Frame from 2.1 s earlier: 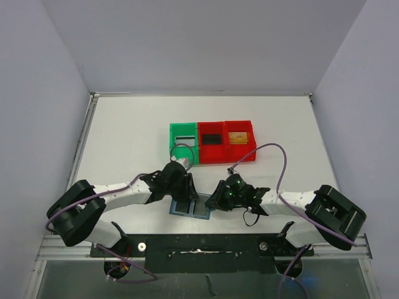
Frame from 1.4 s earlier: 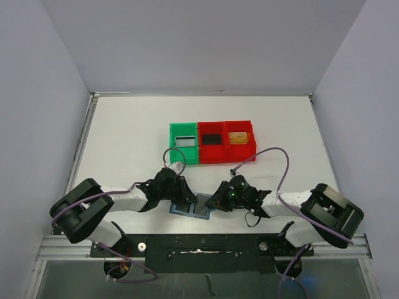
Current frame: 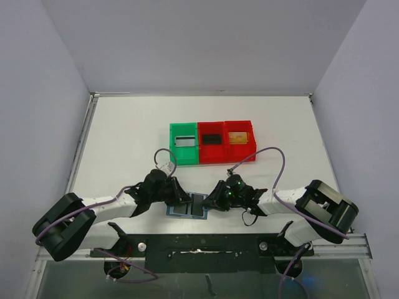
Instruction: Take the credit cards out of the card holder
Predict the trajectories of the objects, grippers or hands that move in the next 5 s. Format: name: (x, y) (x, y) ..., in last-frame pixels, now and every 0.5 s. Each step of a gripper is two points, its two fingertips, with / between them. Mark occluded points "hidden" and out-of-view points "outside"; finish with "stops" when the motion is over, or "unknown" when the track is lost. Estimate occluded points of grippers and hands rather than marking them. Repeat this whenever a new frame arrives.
black credit card: (197, 206) (194, 205) (194, 205) (193, 205) (193, 205) (191, 202) (189, 200) (187, 199) (185, 197) (185, 194) (189, 189)
robot's left gripper: (192, 200)/(192, 200) (189, 199)/(189, 199) (189, 200)/(189, 200) (189, 204)/(190, 203) (189, 204)/(189, 204) (189, 203)/(189, 203) (187, 199)/(187, 199) (184, 198)/(184, 198) (183, 195)/(183, 195) (182, 193)/(182, 193) (187, 186)/(187, 186)
robot's right gripper: (203, 204)/(204, 205) (202, 204)/(204, 205) (199, 197)/(202, 199) (195, 201)/(198, 202) (196, 201)/(199, 203) (191, 199)/(197, 202) (195, 193)/(199, 196) (194, 195)/(198, 198) (197, 190)/(204, 192) (193, 194)/(204, 194) (209, 178)/(222, 175)

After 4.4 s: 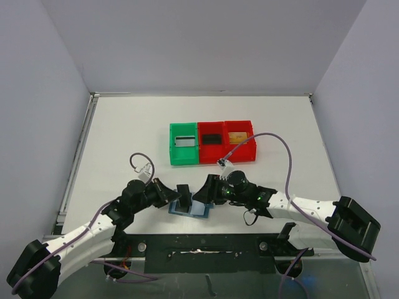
black credit card: (183, 196) (188, 190) (193, 184) (194, 186) (195, 188) (195, 186) (218, 154) (213, 141) hidden hidden hidden
robot's left gripper: (181, 194)/(181, 194) (185, 187)/(185, 187) (189, 184)/(189, 184) (189, 186)/(189, 186) (191, 188)/(191, 188) (190, 187)/(190, 187) (180, 187)/(185, 185) (171, 192)/(180, 189) stops
robot's right gripper: (193, 197)/(201, 197) (204, 179)/(216, 177) (206, 180)/(216, 177) (198, 187)/(202, 185) (199, 184)/(199, 183) (199, 185)/(199, 185) (220, 155)/(220, 155) (227, 138)/(227, 138) (214, 138)/(214, 138) (215, 136)/(215, 136) (213, 133)/(213, 133)

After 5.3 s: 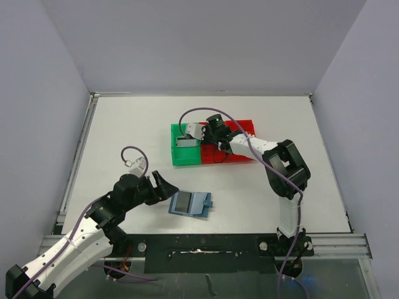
robot's left gripper: (167, 193)/(178, 189) (166, 194)/(177, 190) (167, 195)/(178, 191) (169, 195)/(179, 191) (170, 197)/(181, 194) (167, 195)/(179, 192) (170, 197)/(178, 194) (169, 198)/(175, 196) (174, 200)/(179, 199) (179, 203)/(180, 203) (181, 204)/(181, 204)
robot's right gripper: (212, 134)/(212, 133) (212, 138)/(213, 135) (213, 139)/(214, 135) (214, 141)/(215, 137) (214, 138)/(215, 132) (210, 129)/(226, 123) (187, 168)/(200, 169) (188, 195)/(193, 195) (191, 200)/(194, 200) stops

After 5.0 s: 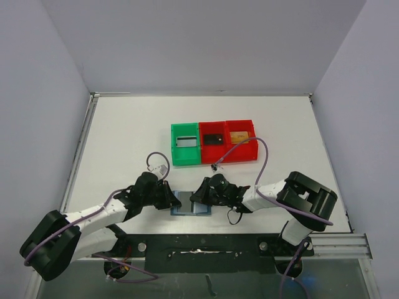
blue card holder: (192, 203) (194, 204) (196, 204) (196, 205) (198, 206) (198, 205) stops
black credit card: (185, 202) (188, 203) (190, 203) (190, 204) (191, 204) (195, 204) (199, 204) (201, 204) stops
robot's left gripper: (181, 204)/(181, 204) (178, 206)/(178, 206) (178, 202)/(181, 202) (186, 202)/(188, 202) (186, 200)/(186, 200) (186, 200)/(186, 200) (187, 199)/(189, 199) (199, 202)/(199, 202) (197, 205)/(197, 205) stops
robot's right gripper: (191, 199)/(191, 199) (195, 199)/(195, 199) (195, 200)/(195, 200) (196, 200)/(196, 200) (197, 201)/(198, 201) (201, 200)/(201, 200) (204, 201)/(204, 201) stops

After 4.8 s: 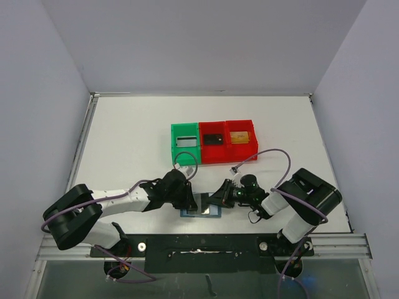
black credit card: (203, 203) (204, 203) (205, 204) (209, 200) (216, 188) (222, 171) (226, 151) (225, 139) (219, 133) (210, 134) (212, 139)
robot's left gripper: (197, 207)/(197, 207) (197, 208)/(197, 208) (198, 207)/(198, 207) (198, 208)/(198, 208) (195, 204)/(197, 204) (175, 183)/(187, 182) (138, 160)/(152, 155) (138, 167)/(151, 164) (135, 165)/(149, 162) stops
robot's right gripper: (206, 201)/(206, 201) (208, 203)/(208, 203) (207, 205)/(208, 206) (210, 201)/(210, 201) (218, 191)/(218, 191) (221, 180)/(221, 180) (239, 147)/(239, 147) (230, 145)/(230, 145) (228, 131)/(228, 131) (219, 137)/(219, 137) (214, 136)/(214, 136)

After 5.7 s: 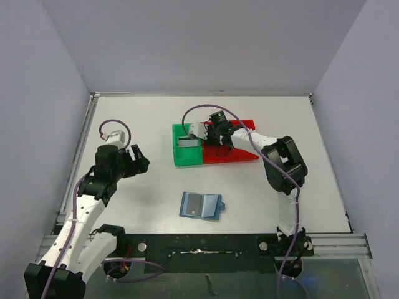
robot's left gripper: (133, 164)/(148, 161) (133, 165)/(148, 162) (134, 165)/(149, 162) (132, 165)/(146, 161) (131, 165)/(146, 161) (131, 165)/(146, 161) (131, 165)/(146, 161) (133, 165)/(148, 162) (145, 172)/(159, 168) (184, 196)/(191, 195) (186, 199)/(193, 198)
robot's right gripper: (215, 135)/(215, 134) (215, 140)/(215, 135) (213, 131)/(216, 121) (201, 143)/(220, 131) (190, 188)/(210, 186) (186, 194)/(200, 194) (192, 198)/(203, 198) (195, 197)/(198, 197) (198, 197)/(198, 197) stops

